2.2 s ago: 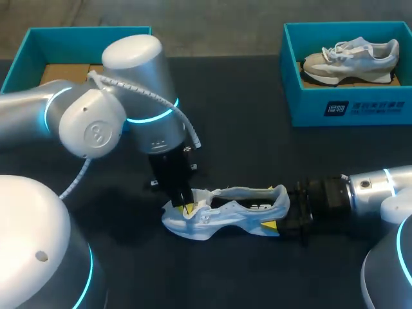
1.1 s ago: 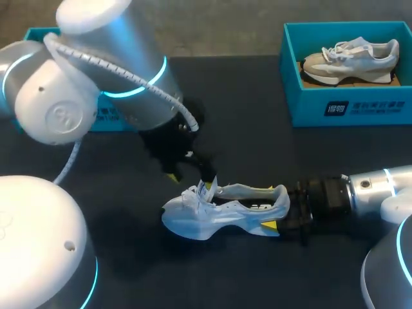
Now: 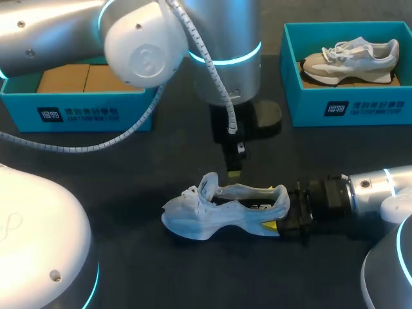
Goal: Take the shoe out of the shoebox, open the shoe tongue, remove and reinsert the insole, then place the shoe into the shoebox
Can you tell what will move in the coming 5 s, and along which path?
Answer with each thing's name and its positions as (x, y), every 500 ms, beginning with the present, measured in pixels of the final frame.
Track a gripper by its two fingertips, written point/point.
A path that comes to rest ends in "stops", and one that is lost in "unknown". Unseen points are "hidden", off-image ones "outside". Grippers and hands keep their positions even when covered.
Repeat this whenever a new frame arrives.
robot's left gripper: (234, 175)/(234, 175) (245, 186)/(245, 186) (245, 195)/(245, 195) (244, 203)/(244, 203) (241, 212)/(241, 212) (236, 221)/(236, 221) (234, 221)/(234, 225) (234, 212)/(233, 224) (232, 206)/(232, 217) (233, 207)/(233, 210) (233, 205)/(233, 206)

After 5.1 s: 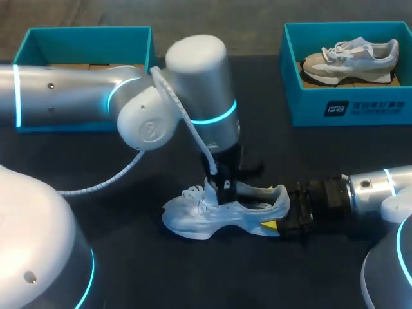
robot's left gripper: (232, 205)/(232, 205) (231, 202)/(231, 202) (232, 199)/(232, 199) (237, 206)/(236, 206) (241, 216)/(241, 216) (242, 213)/(241, 221) (240, 208)/(240, 215) (238, 204)/(238, 206) stops

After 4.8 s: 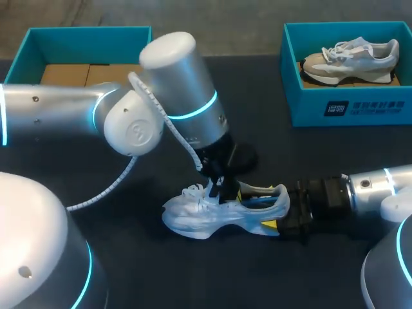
robot's left gripper: (237, 204)/(237, 204) (237, 202)/(237, 203) (237, 199)/(236, 200) (242, 197)/(241, 202) (247, 193)/(243, 207) (252, 196)/(248, 213) (254, 198)/(252, 213) (255, 203)/(255, 204) (259, 197)/(259, 197) (260, 192)/(259, 207) (259, 193)/(259, 208)

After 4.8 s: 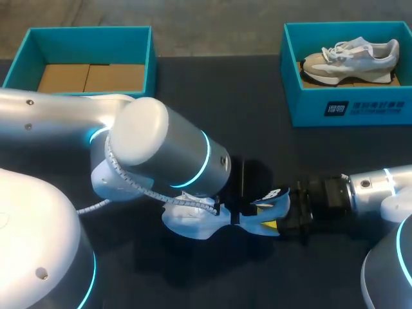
blue and black insole: (235, 202) (236, 202) (236, 200) (237, 198) (249, 195) (258, 188) (264, 175) (269, 162) (272, 149) (268, 136) (265, 123)
robot's left gripper: (258, 194)/(258, 210) (262, 193)/(263, 208) (261, 192)/(262, 201) (262, 194)/(262, 196) (268, 188)/(268, 190) (292, 183)/(291, 185) (301, 162)/(301, 164) (295, 136)/(295, 138) (286, 134)/(286, 135) (279, 118)/(279, 119) (270, 88)/(269, 90)

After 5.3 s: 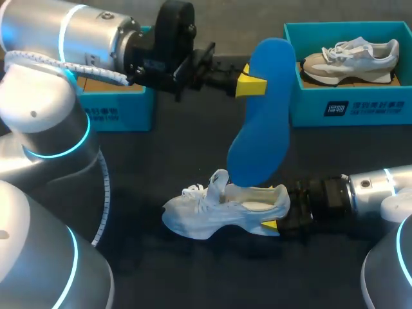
blue and black insole: (263, 116) (247, 113) (239, 105) (231, 120) (226, 126) stops
robot's left gripper: (266, 86)/(266, 87) (250, 81)/(249, 82) (238, 69)/(237, 70) (226, 85)/(225, 86) (223, 91)/(222, 92) stops
robot's right gripper: (262, 224)/(260, 200) (262, 224)/(260, 200) (262, 224)/(260, 200) (262, 224)/(260, 200) (262, 224)/(261, 198) (275, 222)/(274, 191) (286, 209)/(282, 178) (282, 203)/(279, 172) (274, 203)/(273, 172) (275, 209)/(276, 178) (270, 206)/(271, 175)

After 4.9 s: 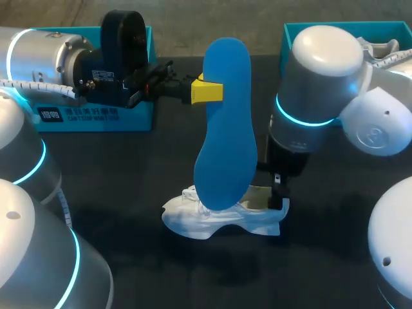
white sneaker: (225, 212) (225, 212) (225, 212) (225, 212) (225, 212) (227, 204) (232, 201) (238, 201) (245, 201) (244, 202) (241, 202)
robot's right gripper: (272, 208)/(274, 177) (259, 198)/(259, 166) (247, 199)/(247, 171) (244, 201)/(244, 182) (241, 198)/(241, 195) (244, 194)/(245, 193) (252, 190)/(253, 189) (250, 190)/(250, 189) (259, 197)/(260, 196) (258, 208)/(259, 208) (253, 208)/(254, 208)

